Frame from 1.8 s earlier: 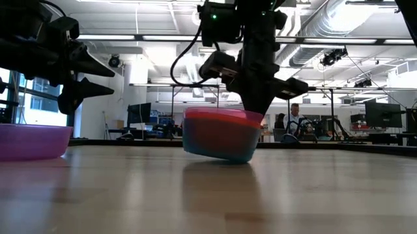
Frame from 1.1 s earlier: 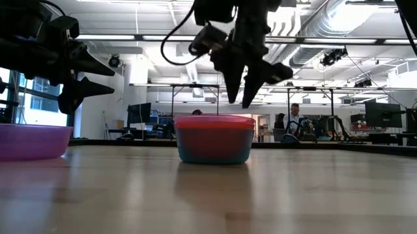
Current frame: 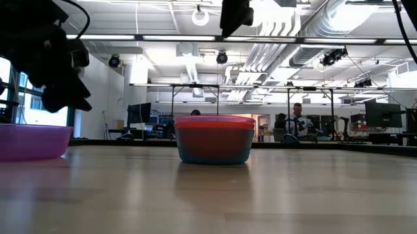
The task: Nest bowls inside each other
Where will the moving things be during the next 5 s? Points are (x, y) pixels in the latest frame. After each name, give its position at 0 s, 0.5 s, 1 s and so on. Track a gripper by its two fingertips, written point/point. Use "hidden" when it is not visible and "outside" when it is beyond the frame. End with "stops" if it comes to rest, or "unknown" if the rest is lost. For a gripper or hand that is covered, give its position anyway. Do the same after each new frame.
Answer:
purple plastic bowl: (27, 142) (27, 142) (27, 142) (27, 142) (27, 142) (27, 142) (30, 142) (47, 137) (88, 111) (130, 86) (176, 77)
robot's left gripper: (91, 108)/(90, 97) (77, 49)/(68, 33) (36, 77)/(25, 71) (52, 98)/(42, 94) (69, 109)/(57, 106) (68, 125)/(54, 124) (74, 134)/(65, 134) (71, 136)/(71, 136) (101, 112)/(101, 112) (140, 83)/(140, 83) (180, 83)/(180, 83)
robot's right gripper: (224, 31)/(225, 38) (235, 9)/(234, 16) (231, 3)/(231, 11) (230, 2)/(229, 10) (233, 1)/(232, 9) outside outside outside outside outside outside

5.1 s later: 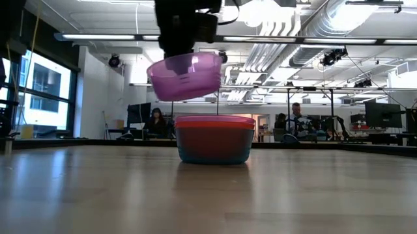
purple plastic bowl: (186, 77) (212, 86) (211, 107) (210, 123) (210, 128) stops
robot's left gripper: (186, 83)/(186, 83) (210, 91)/(210, 91) (209, 105)/(209, 105) (208, 121)/(208, 121) (212, 112)/(213, 109) (162, 84)/(154, 76) (118, 65)/(102, 55) (39, 69)/(9, 54) outside outside outside

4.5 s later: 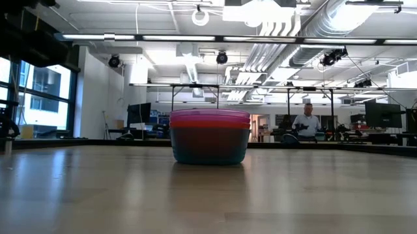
yellow plastic bowl: hidden hidden hidden hidden hidden (99, 60) (157, 52) (195, 61) (205, 76) (210, 93) (208, 117)
robot's left gripper: outside outside outside outside outside (100, 83)/(100, 83) (162, 59)/(162, 59) (194, 73)/(194, 72) (204, 89)/(204, 89) (206, 99)/(206, 99) (206, 117)/(206, 117)

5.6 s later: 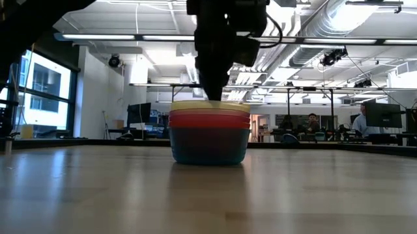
robot's left gripper: (216, 109)/(216, 107) (207, 84)/(204, 76) outside outside outside outside outside outside outside stops

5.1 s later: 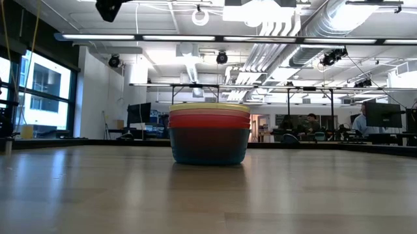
teal plastic bowl: (209, 146) (209, 146) (209, 146) (209, 146) (209, 146) (209, 146) (209, 146) (209, 146) (210, 146) (214, 146) (221, 146)
orange plastic bowl: (209, 140) (209, 140) (209, 140) (209, 140) (209, 140) (209, 140) (209, 140) (209, 140) (210, 140) (214, 140) (221, 140)
pink plastic bowl: (209, 134) (209, 134) (209, 134) (209, 134) (209, 134) (209, 134) (209, 134) (209, 134) (210, 134) (215, 134) (222, 134)
purple plastic bowl: (209, 128) (209, 128) (209, 128) (209, 128) (209, 128) (209, 128) (209, 128) (209, 128) (210, 128) (215, 128) (222, 128)
yellow plastic bowl: (209, 122) (209, 122) (209, 122) (209, 122) (209, 122) (209, 122) (209, 122) (209, 122) (210, 122) (216, 122) (222, 122)
green plastic bowl: hidden hidden (374, 2) hidden (233, 1) (220, 8) (213, 36) (210, 62) (210, 84) (218, 95) (224, 102)
robot's left gripper: outside outside (110, 15)/(103, 1) (103, 28)/(95, 16) (104, 28)/(95, 15) (106, 28)/(97, 15) (108, 43)/(99, 33) (108, 51)/(100, 42) stops
robot's right gripper: outside outside outside outside (261, 2)/(261, 2) (249, 23)/(249, 23) (243, 51)/(243, 51) (244, 72)/(244, 72) (245, 96)/(245, 96) (253, 103)/(253, 103) (261, 106)/(261, 106)

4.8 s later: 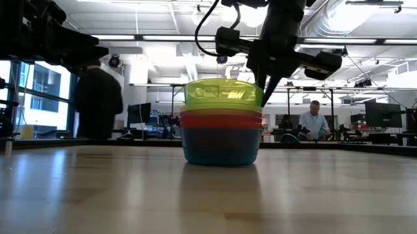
teal plastic bowl: (220, 146) (223, 146) (217, 142) (211, 138) (220, 146) stops
orange plastic bowl: (220, 140) (223, 139) (218, 136) (212, 132) (220, 139) stops
pink plastic bowl: (221, 134) (224, 133) (219, 130) (213, 126) (221, 133) stops
purple plastic bowl: (221, 128) (224, 128) (220, 125) (214, 120) (221, 128) stops
yellow plastic bowl: (222, 122) (224, 123) (220, 119) (215, 115) (221, 123) stops
green plastic bowl: (223, 99) (224, 105) (221, 110) (216, 109) (221, 118) stops
robot's left gripper: (108, 51)/(99, 42) (108, 51)/(99, 42) (108, 51)/(99, 42) (109, 55)/(100, 47) (109, 55)/(100, 46) (109, 55)/(100, 46) (112, 54)/(107, 43) (113, 54)/(111, 41) (112, 57)/(113, 45) stops
robot's right gripper: (260, 106)/(260, 106) (260, 108)/(260, 108) (254, 116)/(254, 116) (256, 112)/(256, 112) (247, 105)/(259, 108) (225, 77)/(238, 85) (214, 17)/(219, 24) outside outside (349, 1)/(351, 4) (356, 12)/(361, 12)

